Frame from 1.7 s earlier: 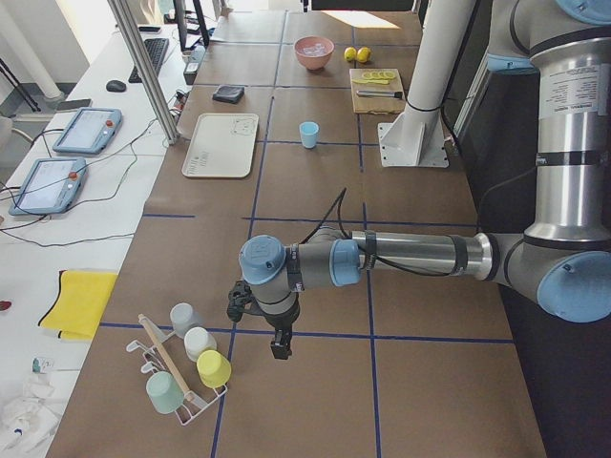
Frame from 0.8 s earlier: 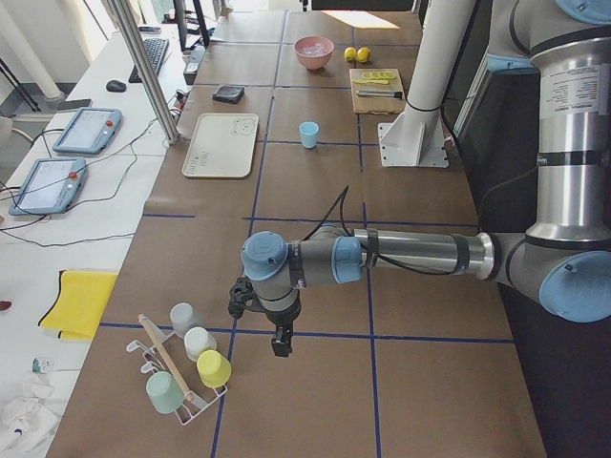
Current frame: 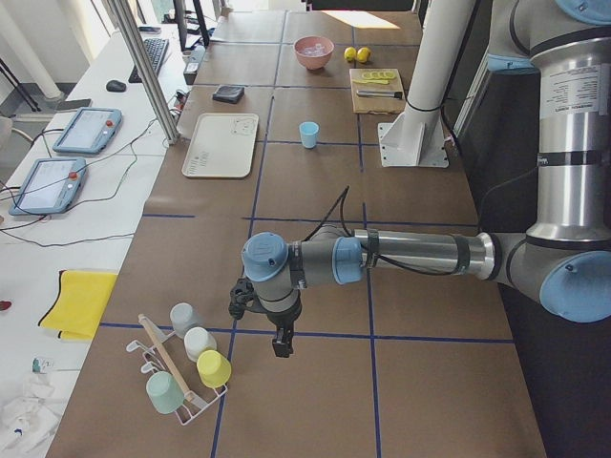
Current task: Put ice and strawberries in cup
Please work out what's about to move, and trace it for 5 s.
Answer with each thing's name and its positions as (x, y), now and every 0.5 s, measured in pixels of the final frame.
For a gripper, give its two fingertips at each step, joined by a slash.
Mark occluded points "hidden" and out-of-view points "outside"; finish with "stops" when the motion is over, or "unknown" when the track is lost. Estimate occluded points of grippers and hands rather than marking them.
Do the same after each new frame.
clear ice cube: (320, 51) (320, 51) (320, 51) (320, 51) (320, 51) (320, 51) (320, 51) (320, 50) (320, 48) (319, 44) (315, 28)
robot's right gripper: (310, 13)/(306, 5) (313, 25)/(309, 18) (318, 37)/(313, 30) (318, 44)/(314, 36) (320, 49)/(315, 41) (323, 50)/(319, 43) (324, 51)/(319, 44) (323, 51)/(319, 44) (322, 50)/(320, 46) (322, 49)/(320, 46) (317, 30)/(316, 28)

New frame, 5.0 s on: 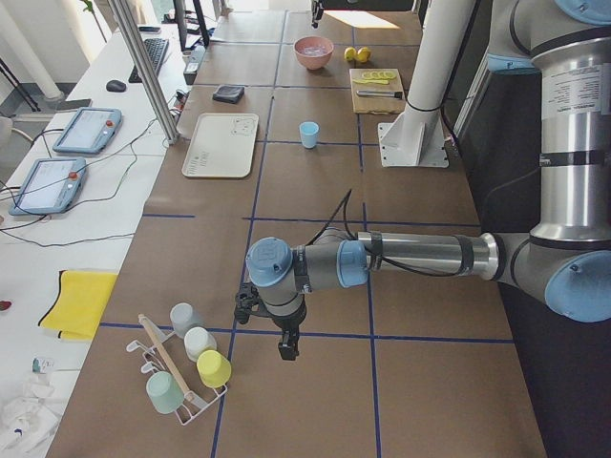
clear ice cube: (315, 28) (304, 29) (294, 32) (300, 53) (303, 81) (307, 108) (309, 120) (310, 125) hidden hidden hidden
robot's right gripper: (317, 30)/(316, 29) (310, 26)/(308, 25) (297, 34)/(296, 32) (300, 54)/(300, 51) (305, 93)/(305, 89) (308, 115)/(307, 111) (311, 123)/(310, 118) (311, 127)/(310, 117) (303, 117)/(302, 104) (290, 86)/(287, 73) (293, 55)/(286, 44)

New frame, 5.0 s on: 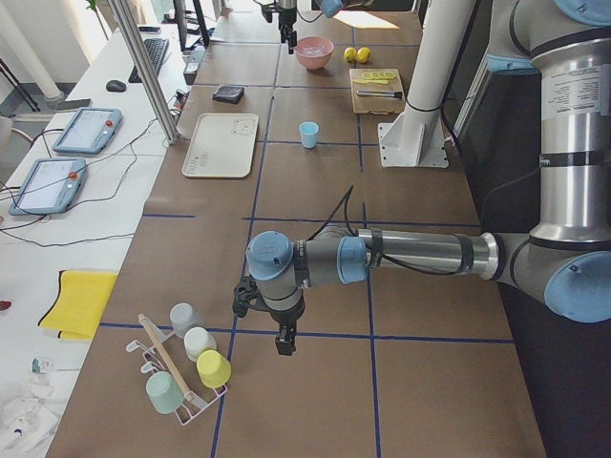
clear ice cube: (311, 52) (311, 52) (311, 52) (311, 52) (311, 52) (311, 52) (311, 52) (311, 52) (306, 47) (300, 41) (297, 45)
robot's right gripper: (293, 55)/(286, 45) (301, 28)/(294, 21) (305, 27)/(300, 19) (308, 42)/(304, 33) (311, 51)/(306, 42) (313, 55)/(308, 46) (314, 55)/(310, 47) (314, 54)/(312, 50) (314, 52)/(312, 50) (306, 38)/(305, 36) (299, 48)/(299, 46)

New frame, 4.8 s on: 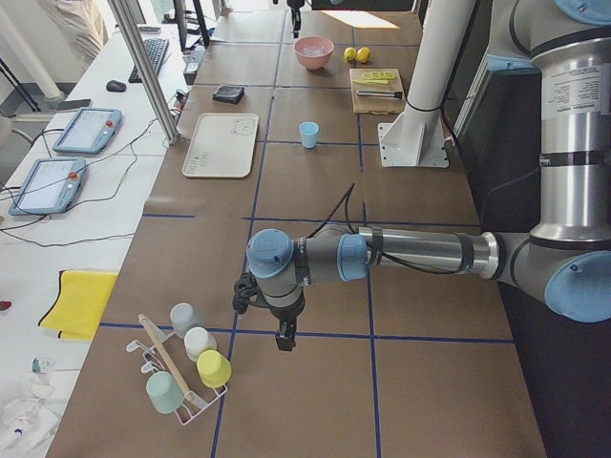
clear ice cube: (296, 37) (300, 64) (305, 90) (309, 116) (311, 124) hidden hidden hidden hidden hidden hidden
robot's right gripper: (298, 40)/(297, 38) (303, 69)/(303, 67) (309, 92)/(309, 89) (310, 119)/(309, 116) (312, 126)/(312, 122) (311, 128)/(311, 118) (306, 119)/(305, 106) (296, 88)/(293, 77) (301, 50)/(295, 41) (312, 37)/(306, 29) (314, 46)/(311, 37)

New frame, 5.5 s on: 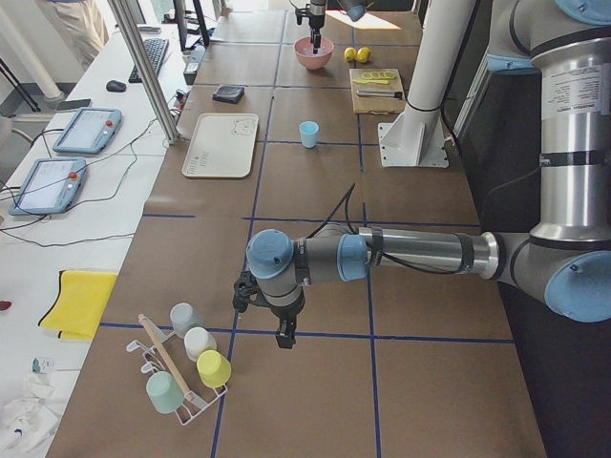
clear ice cube: (319, 53) (319, 53) (319, 53) (319, 53) (319, 53) (318, 51) (314, 42) (308, 43) (306, 56) (306, 72) (308, 92)
robot's right gripper: (317, 55)/(314, 45) (320, 55)/(317, 46) (321, 57)/(319, 48) (322, 59)/(320, 51) (322, 57)/(321, 54) (321, 54)/(320, 52) (315, 44)/(314, 41) (311, 44)/(311, 42) (303, 54)/(302, 52) (307, 74)/(305, 72) (306, 93)/(304, 90)

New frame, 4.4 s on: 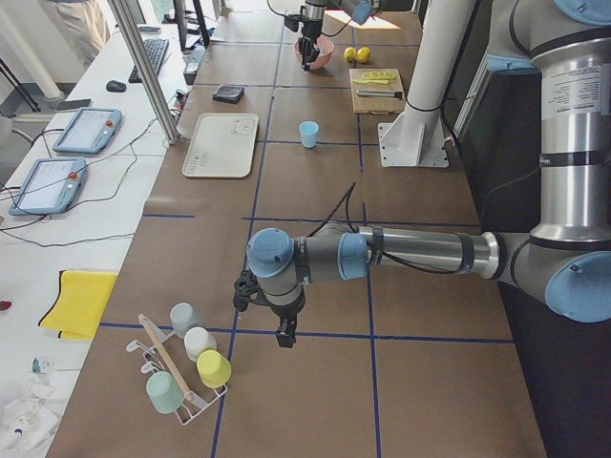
clear ice cube: (305, 70) (307, 89) (309, 109) (310, 120) (310, 124) hidden hidden hidden hidden hidden hidden
robot's left gripper: (292, 340)/(299, 305) (297, 342)/(303, 307) (298, 343)/(304, 308) (298, 343)/(304, 308) (298, 343)/(304, 308) (297, 342)/(304, 307) (297, 342)/(304, 307) (297, 342)/(303, 307) (291, 336)/(299, 301) (266, 317)/(279, 285) (247, 298)/(263, 268)
robot's right gripper: (307, 71)/(304, 69) (306, 90)/(304, 87) (309, 113)/(308, 109) (310, 124)/(310, 120) (311, 126)/(310, 119) (312, 125)/(310, 112) (313, 115)/(311, 102) (313, 114)/(310, 101) (301, 102)/(298, 89) (281, 66)/(276, 55) (281, 28)/(273, 19)

